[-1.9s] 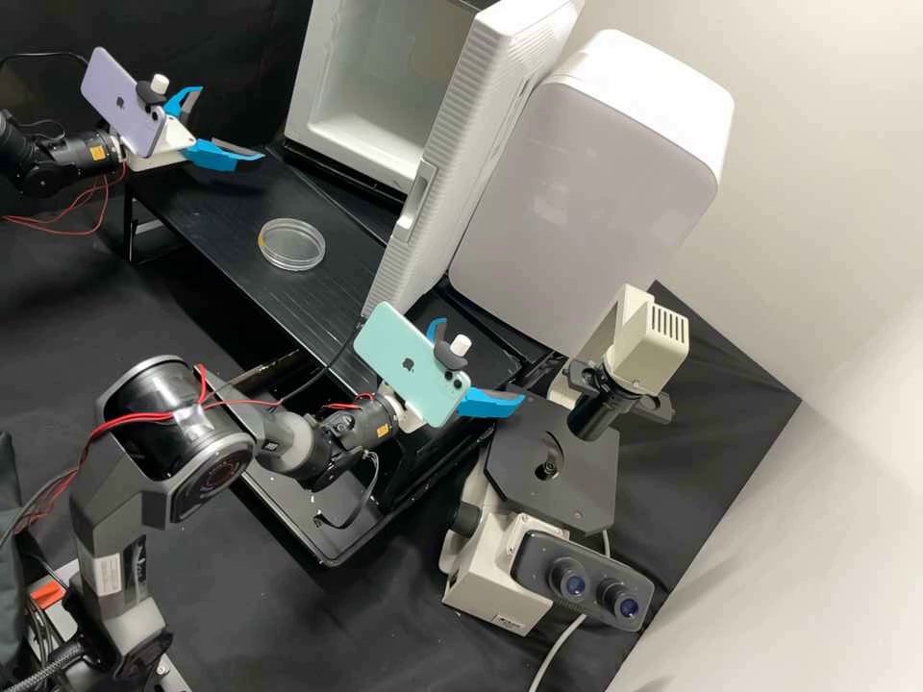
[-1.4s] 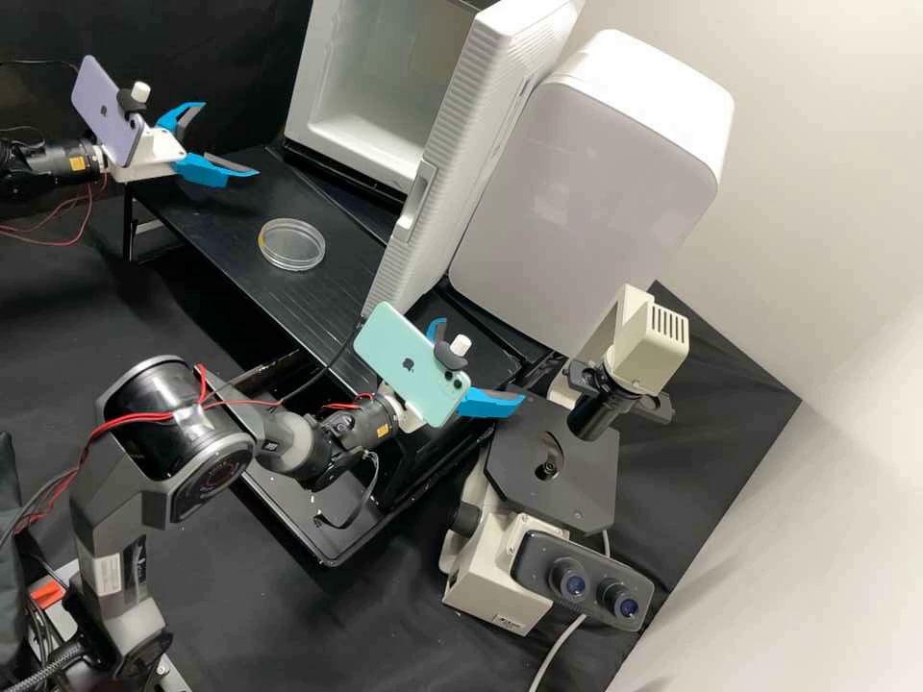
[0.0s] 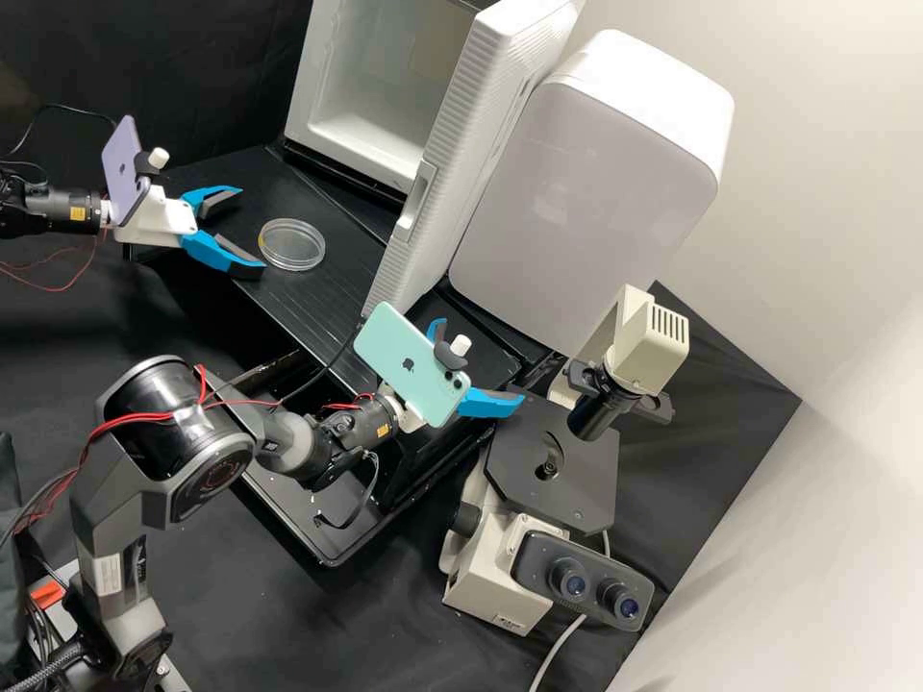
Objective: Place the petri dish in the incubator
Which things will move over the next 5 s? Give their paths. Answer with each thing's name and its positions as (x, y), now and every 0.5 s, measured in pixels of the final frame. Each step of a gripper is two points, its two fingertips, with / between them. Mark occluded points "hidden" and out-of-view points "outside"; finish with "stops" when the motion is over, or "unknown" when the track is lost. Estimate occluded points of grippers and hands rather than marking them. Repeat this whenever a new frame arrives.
left gripper: (265, 268)/(241, 190) (281, 271)/(259, 195) (293, 272)/(273, 196) (301, 274)/(282, 197) (304, 277)/(286, 202) (304, 277)/(286, 202) (304, 277)/(286, 202) (304, 277)/(286, 202) (304, 277)/(285, 202) (303, 275)/(285, 203) (304, 271)/(291, 208)

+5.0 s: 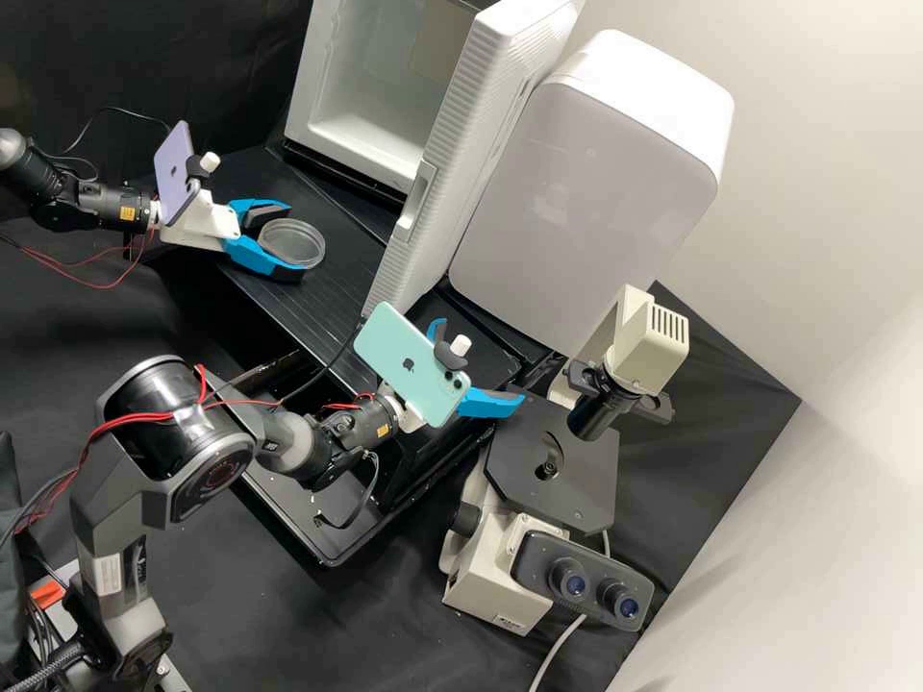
clear petri dish: (291, 244) (288, 236) (285, 228) (282, 186) (304, 161) (342, 154) (377, 142) (397, 155) (403, 153) (404, 140) (405, 128)
left gripper: (304, 271)/(291, 208) (302, 261)/(289, 200) (300, 251)/(286, 193) (300, 209)/(282, 150) (324, 185)/(301, 126) (363, 177)/(336, 120) (403, 164)/(364, 109) (422, 179)/(384, 123) (427, 176)/(389, 121) (429, 162)/(389, 109) (430, 148)/(388, 96)

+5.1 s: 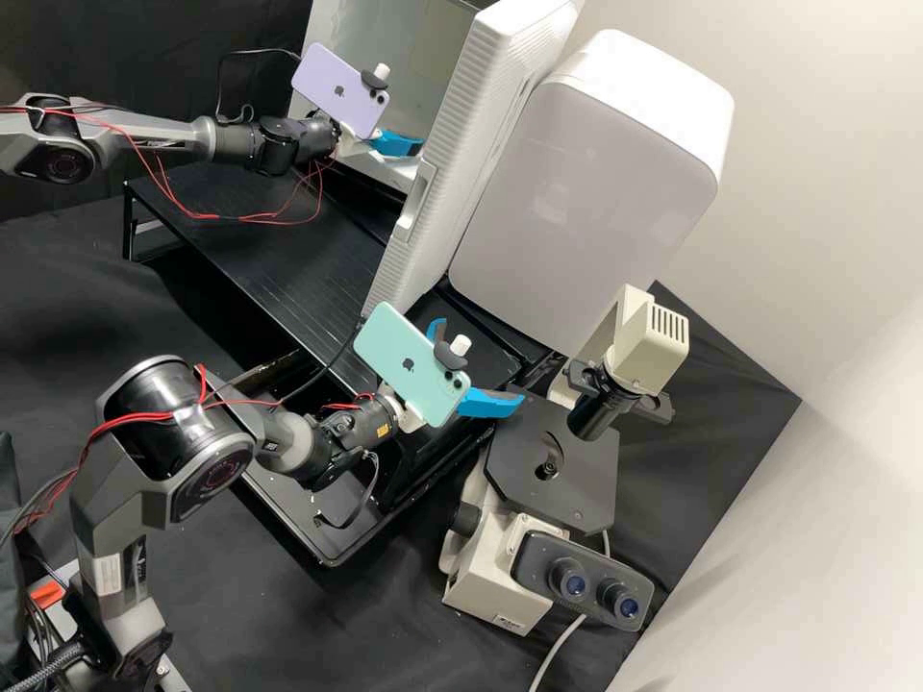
left gripper: (430, 146)/(388, 94) (433, 143)/(391, 91) (430, 150)/(390, 97) (428, 154)/(389, 101) (428, 155)/(389, 101) (429, 157)/(387, 98) (429, 159)/(382, 93) (424, 159)/(376, 91) (412, 159)/(362, 90) (402, 158)/(346, 88) (397, 157)/(333, 86)

